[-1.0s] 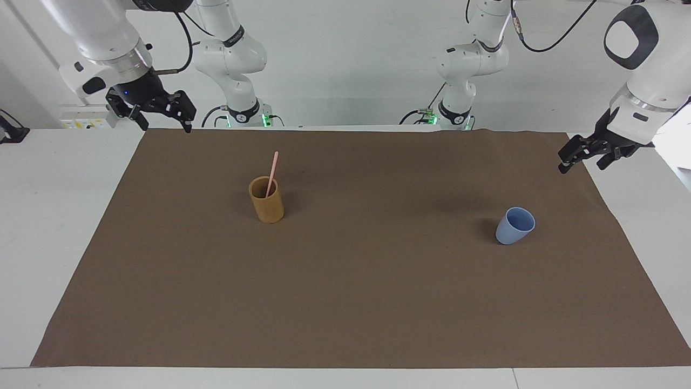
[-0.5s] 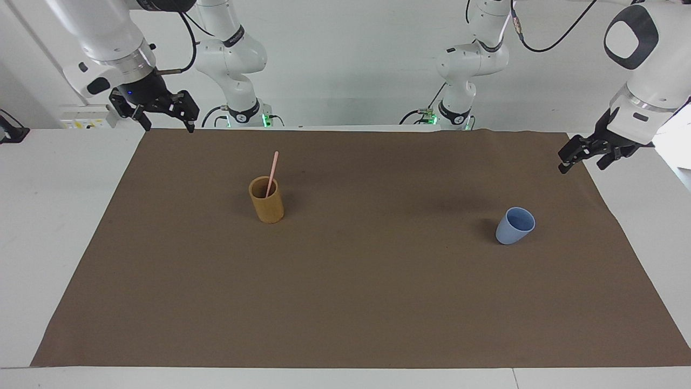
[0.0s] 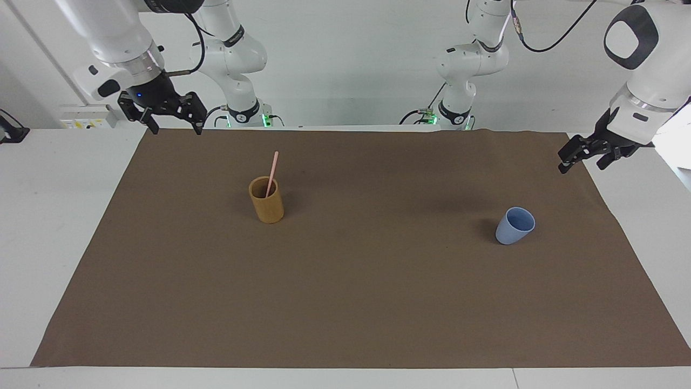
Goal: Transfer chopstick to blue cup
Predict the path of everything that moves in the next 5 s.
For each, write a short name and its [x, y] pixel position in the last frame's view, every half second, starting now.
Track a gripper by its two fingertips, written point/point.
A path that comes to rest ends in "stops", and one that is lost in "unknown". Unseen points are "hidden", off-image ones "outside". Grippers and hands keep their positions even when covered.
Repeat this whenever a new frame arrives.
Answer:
pink chopstick: [270, 184] [270, 184] [270, 184] [270, 184] [270, 184] [269, 184] [270, 185] [267, 180] [260, 169] [250, 160] [252, 154]
blue cup: [515, 226] [515, 226] [515, 226] [515, 226] [515, 226] [515, 226] [515, 226] [515, 226] [515, 226] [496, 223] [393, 206]
robot's left gripper: [565, 170]/[601, 166] [553, 169]/[590, 167] [543, 169]/[580, 167] [544, 169]/[581, 166] [544, 169]/[582, 166] [545, 169]/[582, 166] [546, 169]/[583, 166] [538, 207]/[569, 202] [527, 221]/[554, 215] [505, 216]/[509, 215] [400, 196]/[401, 195]
robot's right gripper: [160, 132]/[200, 132] [228, 142]/[262, 146] [257, 158]/[285, 164] [261, 160]/[284, 166] [262, 160]/[283, 165] [266, 160]/[282, 165] [274, 162]/[277, 162] [272, 155]/[275, 156] [261, 139]/[264, 139] [250, 128]/[253, 129] [256, 118]/[259, 119]

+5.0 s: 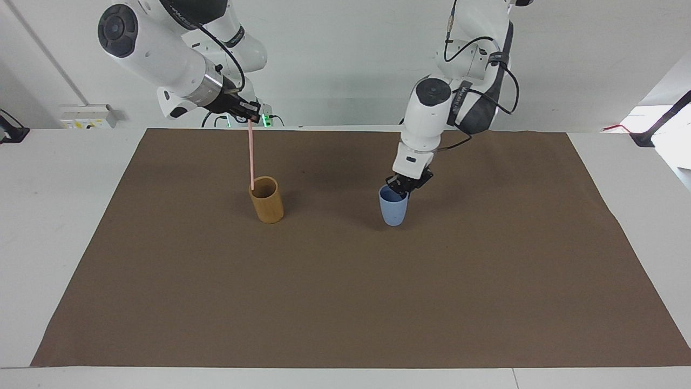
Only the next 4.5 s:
pink chopstick: [252, 155] [256, 152] [257, 154] [314, 160] [383, 166] [414, 173] [410, 184] [406, 194] stops
robot's left gripper: [403, 197]/[404, 197] [403, 202]/[405, 202] [400, 199]/[418, 193] [505, 171]/[535, 159] [554, 171]/[588, 165] stops
robot's right gripper: [255, 119]/[258, 120] [260, 117]/[263, 118] [261, 119]/[264, 120] [320, 124]/[323, 125] [413, 135]/[416, 136] [430, 144]/[432, 145] [423, 152]/[426, 154] [377, 164]/[399, 177] [262, 163]/[297, 170] [135, 122]/[175, 124]

